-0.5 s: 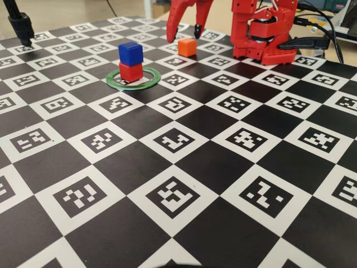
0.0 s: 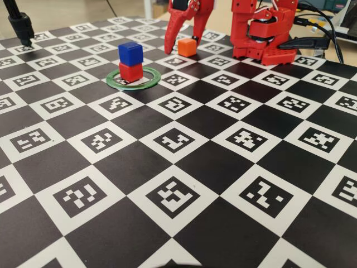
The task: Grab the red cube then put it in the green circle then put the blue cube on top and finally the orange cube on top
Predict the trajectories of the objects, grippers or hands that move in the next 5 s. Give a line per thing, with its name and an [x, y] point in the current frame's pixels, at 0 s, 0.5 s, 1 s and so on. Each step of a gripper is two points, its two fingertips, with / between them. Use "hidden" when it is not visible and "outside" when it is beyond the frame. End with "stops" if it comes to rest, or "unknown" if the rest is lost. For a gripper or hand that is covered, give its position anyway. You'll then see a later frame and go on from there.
orange cube: [187, 47] [187, 47] [187, 47] [188, 47] [189, 47] [189, 40] [176, 7] hidden hidden [123, 7] [126, 18]
red robot gripper: [168, 53]/[195, 47] [168, 54]/[195, 48] [168, 55]/[196, 48] [170, 55]/[196, 49] [182, 55]/[196, 48] [181, 48]/[196, 42] [168, 15]/[181, 10] outside outside [110, 17]/[133, 14] [113, 29]/[137, 25]

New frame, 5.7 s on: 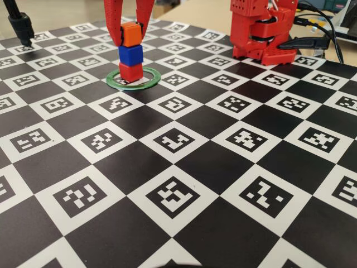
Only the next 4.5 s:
red robot gripper: [118, 46]/[141, 41] [106, 46]/[144, 41] [97, 47]/[146, 41] outside [196, 6]/[195, 4] [186, 23]/[185, 21] [184, 51]/[182, 49] [192, 63]/[189, 62] [200, 66]/[197, 65] [208, 69]/[205, 69]

